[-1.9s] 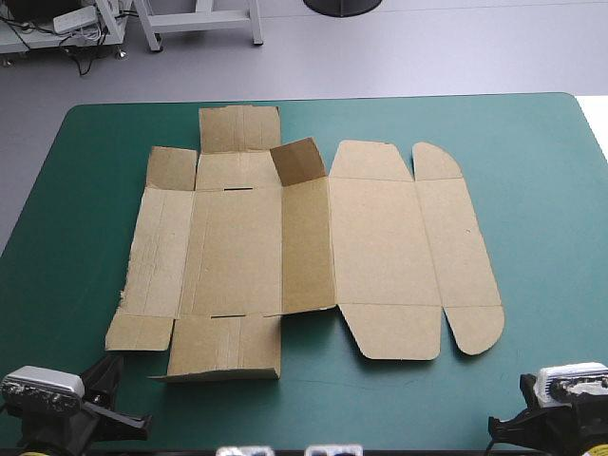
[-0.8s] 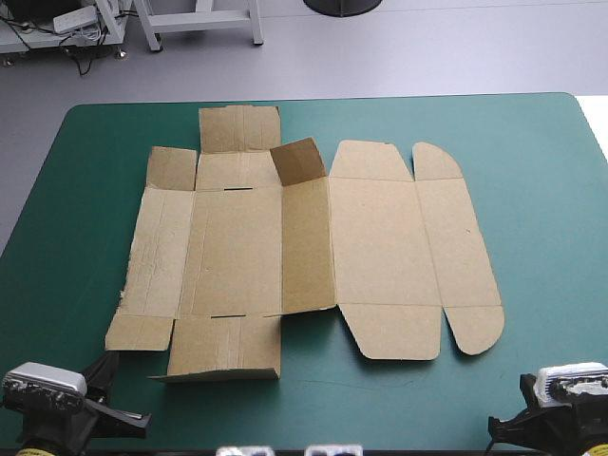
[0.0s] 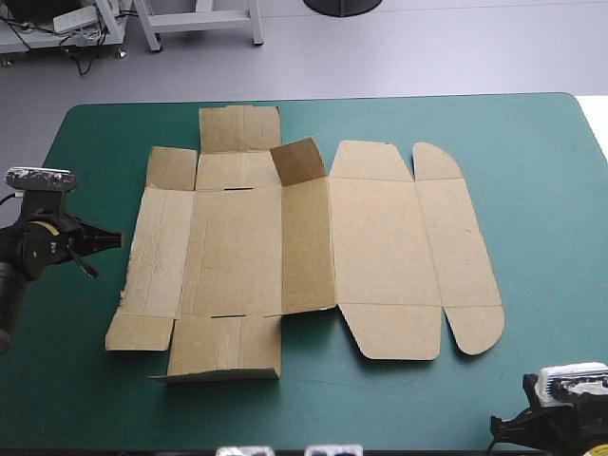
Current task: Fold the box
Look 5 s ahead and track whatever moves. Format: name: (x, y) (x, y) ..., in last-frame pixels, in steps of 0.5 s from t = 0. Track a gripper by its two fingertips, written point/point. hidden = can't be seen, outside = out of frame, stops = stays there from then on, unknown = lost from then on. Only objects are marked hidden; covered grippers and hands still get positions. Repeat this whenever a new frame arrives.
brown cardboard box: (305, 245) (305, 245) (305, 245) (305, 245) (307, 245) (307, 249) (321, 269) (355, 289) (369, 283) (362, 292) (359, 297)
left gripper: (119, 237)/(123, 241) (99, 258)/(103, 254) (108, 279)/(115, 274) (130, 286)/(140, 280) (158, 287)/(173, 278) (159, 283)/(170, 276) (172, 272)/(181, 269) (213, 233)/(219, 235) (244, 193)/(249, 198) (272, 177)/(274, 185) (293, 168)/(293, 178)
right gripper: (528, 376)/(493, 425) (539, 378)/(500, 424) (540, 378)/(501, 424) (540, 378)/(501, 424) (540, 378)/(501, 424) (540, 378)/(501, 424) (540, 378)/(501, 424) (540, 378)/(501, 424) (540, 377)/(501, 423) (541, 372)/(501, 420) (548, 363)/(507, 412)

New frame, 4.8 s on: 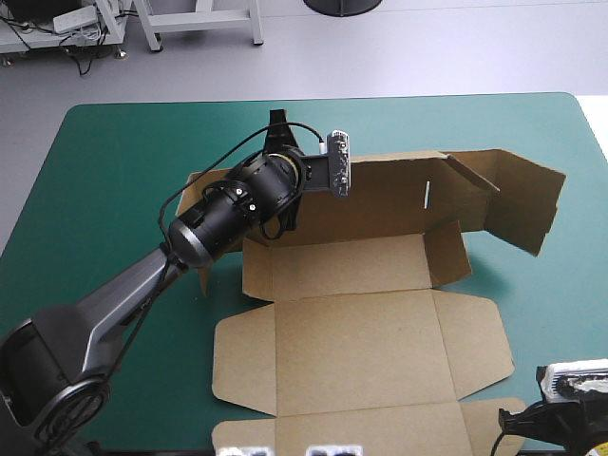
left gripper: (287, 168)/(288, 179) (299, 168)/(299, 177) (301, 180)/(301, 188) (300, 179)/(300, 187) (298, 177)/(299, 185) (299, 176)/(300, 185) (299, 175)/(300, 184) stops
right gripper: (541, 370)/(502, 418) (554, 355)/(513, 406) (544, 214)/(526, 226) (486, 103)/(481, 109) (495, 82)/(492, 88) (482, 111)/(480, 118) (480, 143)/(477, 149) (487, 167)/(484, 173) (481, 183)/(478, 189) (474, 198)/(472, 204) (475, 214)/(473, 220)

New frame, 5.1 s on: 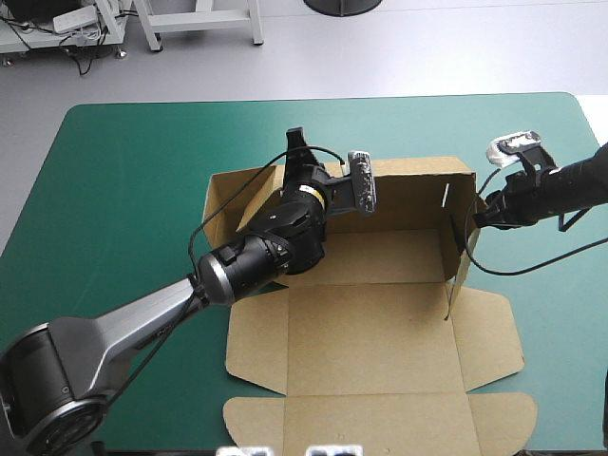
brown cardboard box: (366, 303) (365, 300) (365, 298) (365, 294) (365, 290) (364, 287) stops
right gripper: (476, 218)/(474, 223) (477, 216)/(478, 223) (465, 233)/(466, 239) (459, 230)/(461, 237) (453, 228)/(457, 235) (449, 227)/(454, 233) (445, 225)/(451, 232) (444, 224)/(449, 230) (442, 224)/(448, 230) (439, 224)/(446, 229) (436, 224)/(443, 229)

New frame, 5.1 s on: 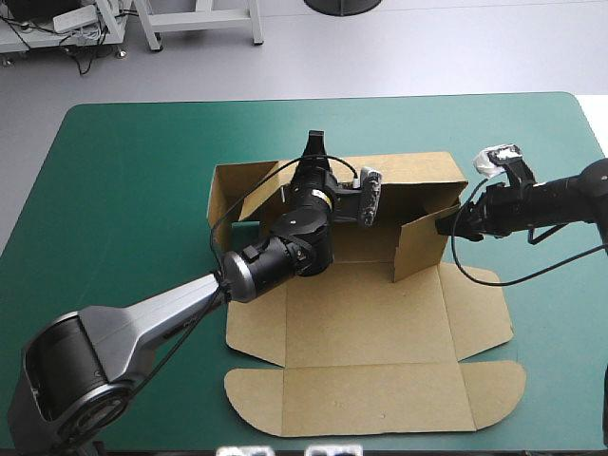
brown cardboard box: (361, 286) (363, 285) (365, 283) (367, 282) (368, 280) (369, 278) (370, 275) (371, 274) (372, 274) (371, 277) (368, 284)
left gripper: (315, 172)/(314, 180) (314, 171)/(313, 179) (313, 170)/(312, 178) (314, 168)/(313, 177) (320, 166)/(319, 176) (324, 163)/(322, 176) (329, 160)/(326, 177) (349, 154)/(344, 194) (326, 132)/(345, 194) (245, 117)/(286, 180) (174, 146)/(195, 178)
right gripper: (435, 224)/(443, 229) (432, 219)/(441, 224) (429, 213)/(438, 218) (427, 208)/(438, 213) (430, 202)/(440, 207) (434, 197)/(442, 201) (438, 192)/(444, 195) (440, 190)/(445, 192) (440, 186)/(447, 190) (438, 182)/(445, 187) (433, 180)/(441, 184)

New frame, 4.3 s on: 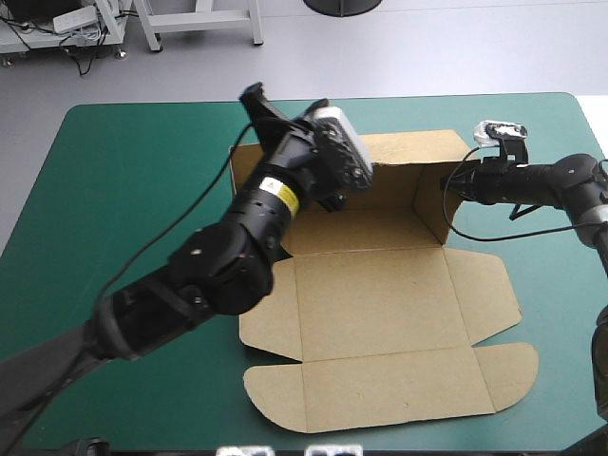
brown cardboard box: (372, 274) (369, 281) (366, 288) (372, 298) (373, 303) (372, 303) (372, 302) (370, 291) (378, 241) (402, 194) (390, 203)
left gripper: (275, 105)/(326, 180) (205, 134)/(234, 178) (134, 163)/(142, 176) (112, 185)/(115, 189) (113, 190)/(116, 194) (114, 189)/(117, 193) (115, 188)/(117, 192) (115, 183)/(118, 188) (122, 165)/(124, 170) (154, 142)/(155, 148) (198, 135)/(199, 140)
right gripper: (440, 183)/(447, 188) (435, 181)/(443, 185) (430, 179)/(438, 182) (407, 195)/(419, 195) (403, 172)/(421, 173) (405, 178)/(425, 177) (406, 200)/(425, 198) (412, 201)/(421, 199) (447, 149)/(457, 148) (512, 99)/(523, 100) (506, 106)/(517, 107)

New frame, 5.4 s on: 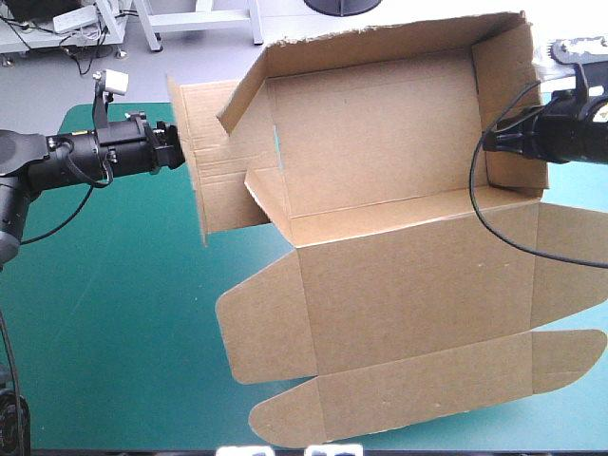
brown cardboard box: (395, 226) (397, 233) (397, 226) (398, 221) (390, 220) (374, 223) (362, 228) (347, 295) (329, 305) stops
left gripper: (220, 132)/(221, 138) (227, 132)/(228, 138) (258, 139)/(258, 144) (258, 139)/(256, 148) (262, 141)/(257, 152) (267, 145)/(262, 157) (259, 143)/(248, 149) (249, 203)/(238, 207) (244, 213)/(234, 216) (251, 218)/(229, 220) (257, 204)/(230, 206)
right gripper: (497, 128)/(508, 129) (490, 133)/(501, 134) (486, 124)/(498, 125) (480, 124)/(492, 125) (465, 127)/(477, 128) (444, 131)/(455, 131) (431, 136)/(442, 136) (401, 196)/(412, 195) (383, 215)/(393, 213) (378, 209)/(397, 205) (378, 199)/(401, 192)

